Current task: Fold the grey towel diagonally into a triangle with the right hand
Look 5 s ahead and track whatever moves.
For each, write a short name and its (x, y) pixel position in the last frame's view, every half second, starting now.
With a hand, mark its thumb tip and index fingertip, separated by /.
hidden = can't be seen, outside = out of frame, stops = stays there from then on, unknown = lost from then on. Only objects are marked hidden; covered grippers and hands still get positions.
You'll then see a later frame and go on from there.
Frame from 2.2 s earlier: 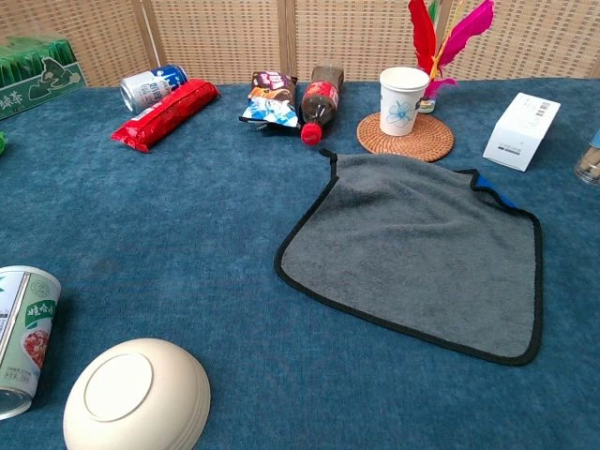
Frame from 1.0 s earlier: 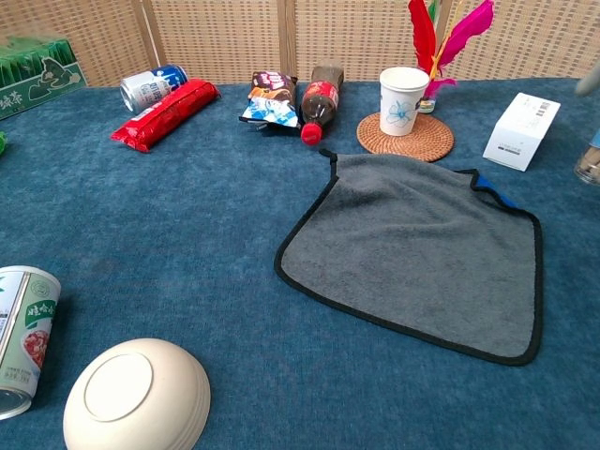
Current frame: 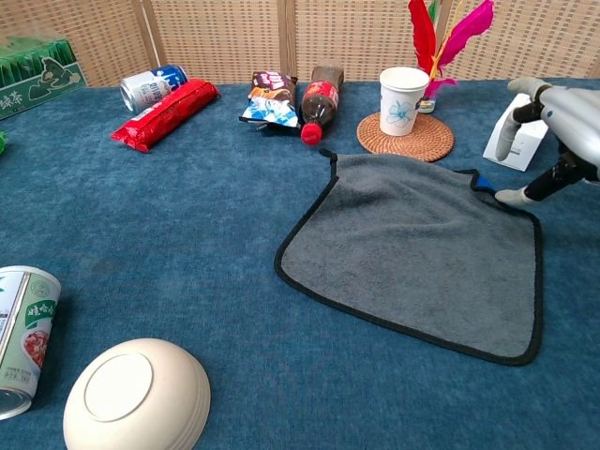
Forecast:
grey and blue towel: (422, 248) (422, 248) (422, 248) (422, 248) (422, 248) (422, 248) (422, 248) (421, 248) (418, 248) (415, 250) (410, 251)
right robot hand: (497, 196)/(500, 157) (468, 204)/(470, 161) (462, 204)/(466, 161) (461, 199)/(468, 161) (475, 201)/(481, 172) (486, 196)/(493, 187) (484, 193)/(490, 187) (461, 187)/(468, 182) (424, 187)/(429, 181) (392, 197)/(396, 190) (358, 211)/(362, 204)

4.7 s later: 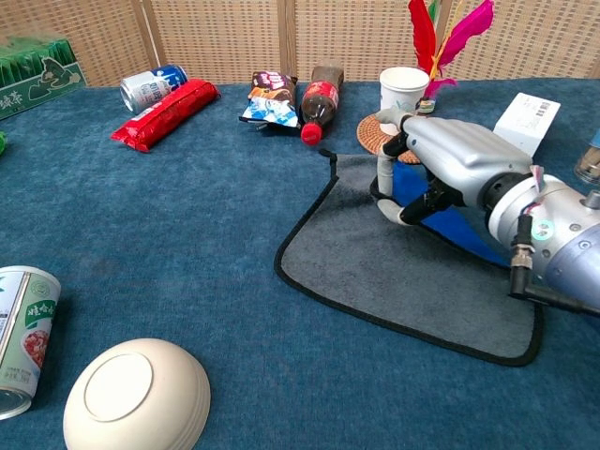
grey and blue towel: (413, 250) (408, 252) (401, 255) (396, 257) (393, 259) (390, 260) stops
right robot hand: (381, 202)/(385, 195) (343, 217)/(347, 210) (314, 242)/(318, 234) (306, 258)/(309, 251) (303, 268)/(306, 261) (291, 269)/(295, 261) (283, 269)/(287, 262) (284, 293)/(279, 260) (282, 286)/(274, 239) (322, 233)/(311, 178) (469, 143)/(463, 76)

